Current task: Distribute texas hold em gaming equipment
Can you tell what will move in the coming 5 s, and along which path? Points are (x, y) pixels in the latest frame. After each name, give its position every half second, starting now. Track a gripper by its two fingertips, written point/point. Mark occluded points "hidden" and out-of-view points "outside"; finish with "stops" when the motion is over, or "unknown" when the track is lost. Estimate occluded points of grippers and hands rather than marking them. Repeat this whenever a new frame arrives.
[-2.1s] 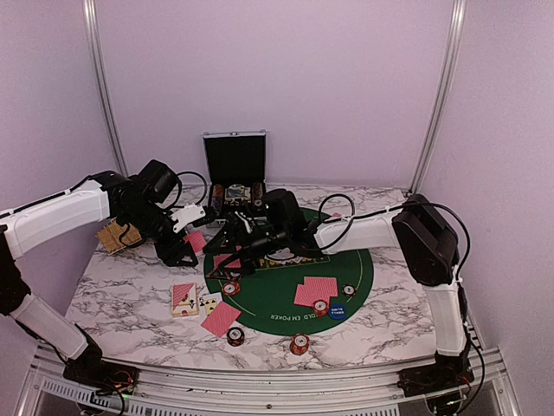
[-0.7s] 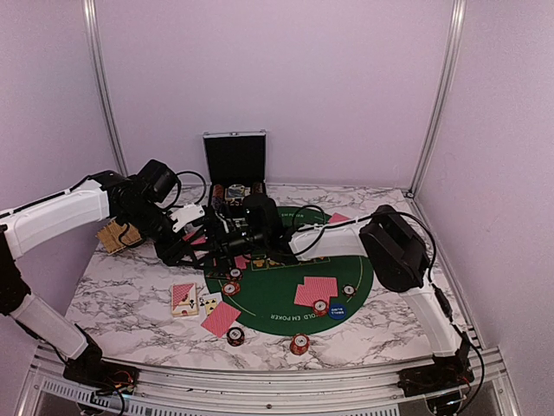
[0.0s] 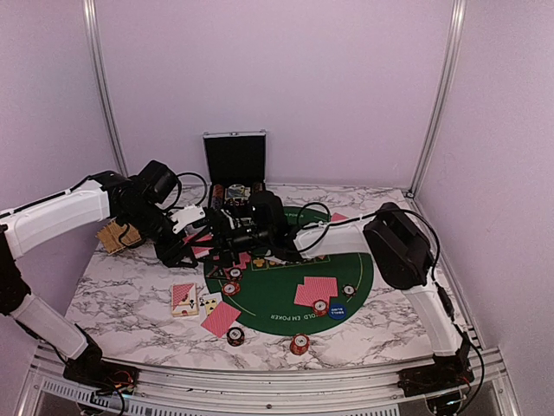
red-backed playing card: (195, 242) (199, 242) (200, 242) (200, 241) (209, 238) (241, 233) (281, 238) (296, 252) (302, 254) stops
robot's right gripper: (191, 244)/(199, 259) (202, 242)/(206, 250) (213, 238)/(215, 243) (209, 237)/(211, 243) (213, 239)/(213, 239) (250, 229)/(250, 229) (298, 243)/(298, 243) (306, 250)/(306, 250) (312, 254)/(313, 255) (311, 238)/(324, 245) (243, 231)/(256, 246)

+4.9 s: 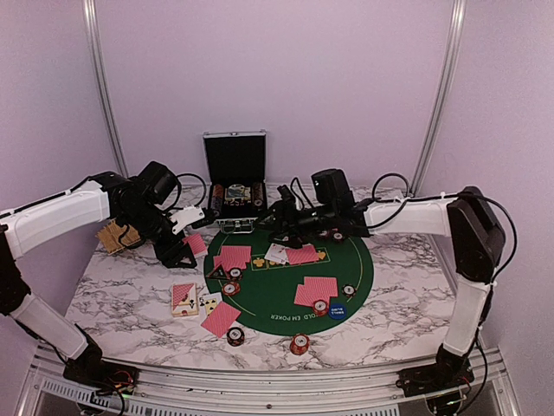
red-backed playing card: (191, 244) (191, 244) (191, 244) (191, 243) (191, 242) (193, 242) (200, 241) (211, 239) (223, 237) (254, 234) (297, 234)
deck of red-backed cards: (191, 246) (191, 246) (192, 246) (192, 245) (192, 244) (192, 245) (192, 245) (192, 246) (192, 247) (191, 252) (189, 262)
robot's left gripper: (187, 248)/(194, 265) (187, 248)/(194, 265) (187, 248)/(195, 266) (189, 248)/(196, 265) (189, 247)/(197, 265) (189, 248)/(196, 265) (189, 248)/(196, 266) (188, 249)/(196, 266) (187, 250)/(195, 267) (187, 252)/(194, 270) (184, 263)/(191, 281)
robot's right gripper: (254, 225)/(268, 239) (211, 240)/(222, 259) (200, 240)/(209, 260) (189, 246)/(198, 266) (183, 245)/(192, 265) (187, 247)/(195, 262) (197, 243)/(204, 255) (207, 241)/(211, 247) (216, 241)/(217, 242) (258, 222)/(259, 223) (297, 234)/(297, 234)

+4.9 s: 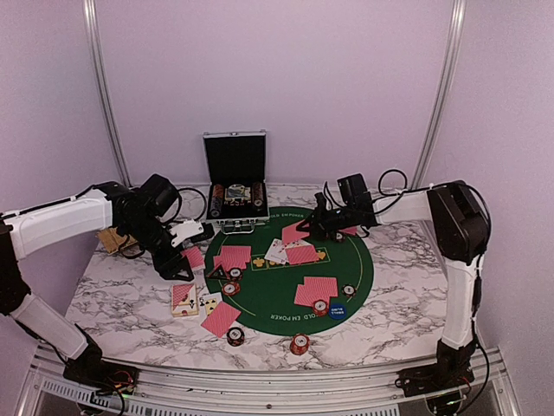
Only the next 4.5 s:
red-backed playing card: (296, 231) (299, 245) (300, 246) (302, 250) stops
deck of red-backed cards: (190, 259) (183, 282) (171, 288) (154, 285) (154, 286) (149, 292) stops
robot's left gripper: (185, 261)/(191, 279) (178, 283)/(184, 301) (166, 286)/(172, 304) (147, 285)/(155, 301) (149, 284)/(158, 300) (147, 273)/(161, 295) (134, 239)/(156, 254) (124, 235)/(149, 240) (117, 223)/(143, 225) (116, 229)/(143, 229)
robot's right gripper: (296, 229)/(297, 230) (301, 243)/(305, 245) (298, 223)/(308, 229) (298, 223)/(316, 233) (301, 227)/(322, 238) (309, 223)/(333, 234) (363, 215)/(393, 221) (419, 222)/(450, 232) (417, 235)/(448, 241) (414, 221)/(444, 226)

